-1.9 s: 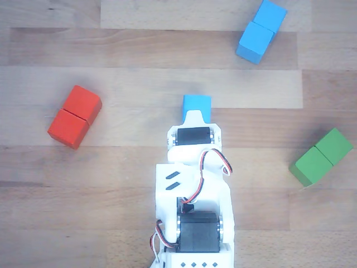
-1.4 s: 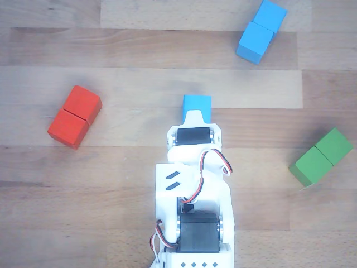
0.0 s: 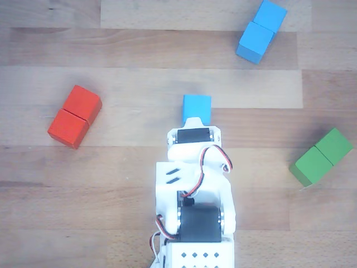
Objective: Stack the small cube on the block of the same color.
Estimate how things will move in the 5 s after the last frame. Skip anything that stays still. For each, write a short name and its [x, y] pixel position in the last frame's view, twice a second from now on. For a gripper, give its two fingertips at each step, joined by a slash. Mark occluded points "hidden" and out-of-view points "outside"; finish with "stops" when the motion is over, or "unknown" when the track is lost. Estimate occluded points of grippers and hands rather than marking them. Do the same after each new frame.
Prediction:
white robot gripper: [193, 118]/[194, 125] [196, 72]/[196, 82] [189, 93]/[190, 104] [180, 95]/[185, 123] [178, 59]/[191, 123] [189, 60]/[197, 124] [203, 73]/[202, 127] [202, 82]/[201, 127] [199, 90]/[198, 127] [196, 98]/[196, 126] [196, 97]/[196, 122]

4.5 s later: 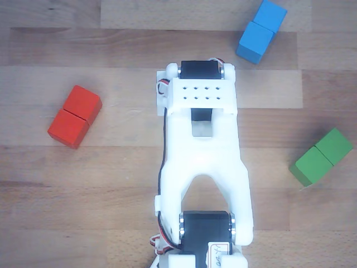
white robot gripper: [196, 98]/[196, 126] [196, 97]/[196, 122] [196, 97]/[196, 122] [200, 75]/[200, 102] [231, 37]/[229, 64] [260, 22]/[255, 50] [265, 19]/[259, 46] [264, 19]/[259, 46] [263, 19]/[258, 47] [264, 15]/[258, 48] [266, 13]/[259, 54]

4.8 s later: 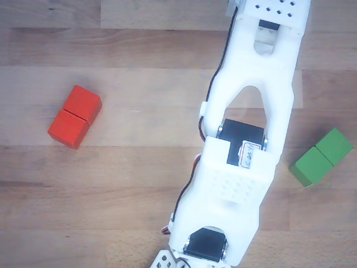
white robot gripper: [264, 12]/[258, 48] [270, 15]/[260, 62] [276, 18]/[261, 77] [282, 21]/[262, 91] [247, 62]/[235, 105] [212, 103]/[209, 120] [198, 121]/[198, 128] [198, 125]/[198, 131] stops

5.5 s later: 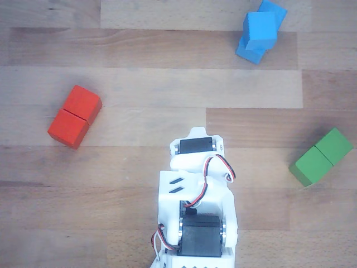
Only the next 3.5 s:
white robot gripper: [198, 127]/[198, 133] [198, 127]/[198, 133] [198, 127]/[198, 133] [198, 127]/[198, 133] [198, 127]/[198, 133] [211, 129]/[211, 135] stops

